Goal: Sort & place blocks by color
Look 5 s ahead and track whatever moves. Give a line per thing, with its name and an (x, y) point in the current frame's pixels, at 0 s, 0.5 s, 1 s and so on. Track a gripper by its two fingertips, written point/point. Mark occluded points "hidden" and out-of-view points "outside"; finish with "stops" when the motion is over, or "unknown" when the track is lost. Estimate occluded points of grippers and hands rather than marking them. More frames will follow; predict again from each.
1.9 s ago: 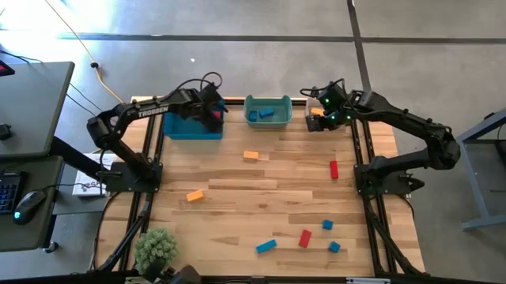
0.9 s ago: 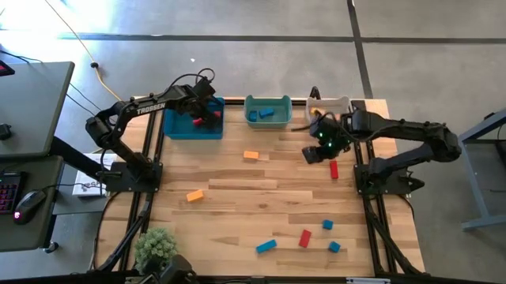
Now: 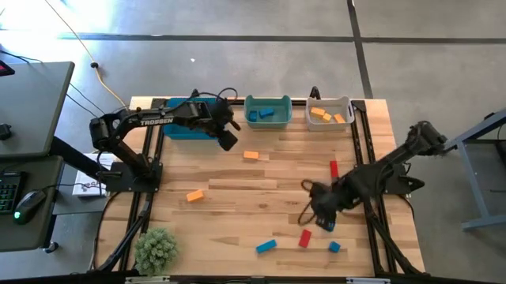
robot's left gripper: (223, 132)/(229, 138) (228, 144)/(233, 151) (229, 150)/(234, 157) (229, 152)/(234, 159) (229, 148)/(233, 156) (232, 135)/(237, 142) (236, 120)/(241, 127) (239, 115)/(243, 123) (243, 119)/(246, 127) (243, 125)/(246, 134) (247, 131)/(249, 143)
robot's right gripper: (322, 215)/(326, 204) (329, 231)/(331, 219) (327, 231)/(328, 219) (328, 230)/(329, 219) (327, 230)/(327, 224) (307, 204)/(308, 198) (284, 149)/(287, 145) (279, 100)/(283, 97) (276, 112)/(280, 110) (272, 115)/(281, 112) (274, 107)/(282, 103)

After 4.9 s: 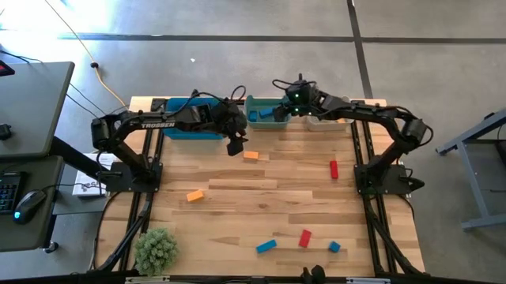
orange block: (251, 155) (251, 155) (251, 155) (251, 155) (249, 153) (258, 138) (266, 129) (268, 126) (268, 126) (268, 126) hidden
robot's left gripper: (246, 129)/(248, 140) (250, 142)/(250, 153) (249, 152)/(248, 162) (252, 154)/(251, 159) (250, 152)/(250, 156) (256, 133)/(257, 137) (265, 126)/(266, 131) (271, 123)/(272, 128) (270, 121)/(272, 130) (262, 114)/(265, 126) (256, 113)/(259, 124)
robot's right gripper: (273, 109)/(282, 105) (272, 108)/(281, 104) (276, 115)/(284, 110) (276, 115)/(285, 110) (273, 122)/(281, 118) (270, 128)/(277, 128) (269, 126)/(276, 126) (270, 125)/(275, 125) (270, 125)/(272, 125) (280, 122)/(282, 122) (307, 105)/(309, 105)

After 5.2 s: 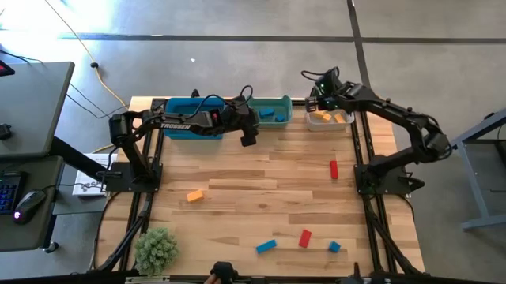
long red block: (334, 170) (334, 170) (334, 170) (334, 170) (334, 170) (334, 170) (334, 170) (334, 170) (334, 170) (335, 170) (319, 159)
robot's left gripper: (256, 113)/(259, 124) (256, 113)/(259, 124) (255, 115)/(257, 126) (253, 116)/(256, 127) (250, 119)/(252, 130) (250, 119)/(252, 130) (250, 119)/(252, 130) (249, 120)/(252, 130) (250, 124)/(255, 133) (251, 126)/(256, 135) (256, 142)/(262, 146)
robot's right gripper: (319, 103)/(321, 103) (331, 110)/(333, 110) (327, 114)/(333, 113) (324, 117)/(331, 115) (324, 130)/(332, 127) (331, 136)/(338, 132) (341, 156)/(349, 153) (333, 167)/(341, 166) (331, 171)/(338, 171) (333, 172)/(336, 172) (320, 168)/(323, 167)

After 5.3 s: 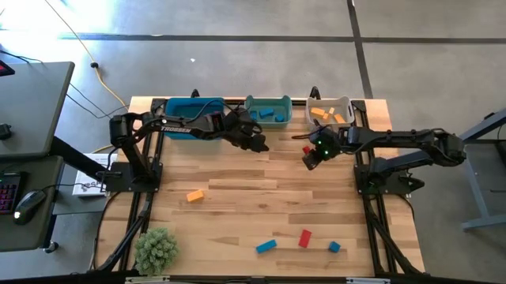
long red block: (309, 152) (297, 144) (278, 151) (271, 150) hidden hidden hidden (259, 135) hidden hidden hidden
robot's left gripper: (261, 148)/(268, 150) (267, 151)/(274, 152) (269, 150)/(276, 150) (267, 151)/(273, 151) (268, 150)/(273, 150) (271, 148)/(272, 148) (269, 145)/(270, 146) (253, 133)/(254, 134) (215, 113)/(216, 114) (205, 114)/(206, 114) (203, 113)/(207, 116)
robot's right gripper: (307, 158)/(310, 156) (297, 148)/(298, 145) (283, 153)/(283, 149) (275, 155)/(275, 151) (272, 152)/(272, 148) (272, 151)/(272, 147) (274, 151)/(276, 142) (275, 151)/(278, 142) (273, 155)/(277, 148) (278, 177)/(282, 171) (295, 204)/(301, 197)

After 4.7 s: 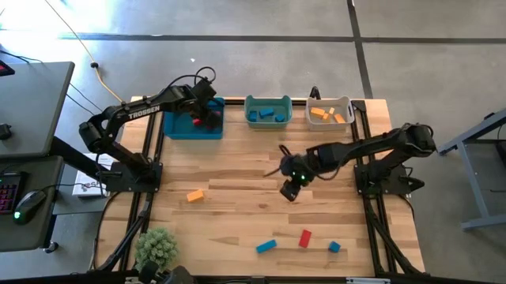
small blue cube: (334, 247) (334, 247) (334, 247) hidden hidden hidden hidden hidden hidden (277, 115) (276, 113)
robot's right gripper: (285, 190)/(289, 184) (304, 212)/(310, 206) (316, 230)/(322, 223) (329, 243)/(336, 236) (330, 249)/(338, 240) (330, 252)/(338, 243) (333, 250)/(336, 246) (316, 238)/(320, 235) (294, 191)/(297, 188) (279, 138)/(281, 135) (275, 112)/(278, 109)

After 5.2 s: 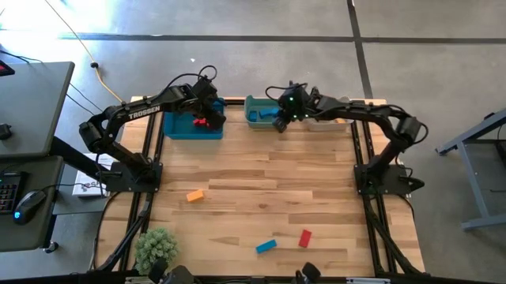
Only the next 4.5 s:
orange block: (195, 196) (195, 196) (195, 196) (195, 196) (195, 196) hidden hidden hidden hidden (226, 173)
robot's left gripper: (212, 114)/(216, 117) (210, 114)/(216, 119) (212, 130)/(218, 135) (208, 152)/(212, 160) (200, 175)/(203, 184) (193, 185)/(196, 195) (193, 192)/(195, 201) (191, 193)/(194, 201) (191, 194)/(192, 199) (207, 188)/(208, 192)
robot's right gripper: (275, 116)/(278, 113) (276, 117)/(281, 112) (274, 113)/(279, 106) (273, 103)/(279, 97) (270, 115)/(277, 108) (266, 124)/(272, 117) (271, 128)/(277, 120) (271, 127)/(277, 120) (270, 128)/(277, 120) (265, 137)/(270, 130)

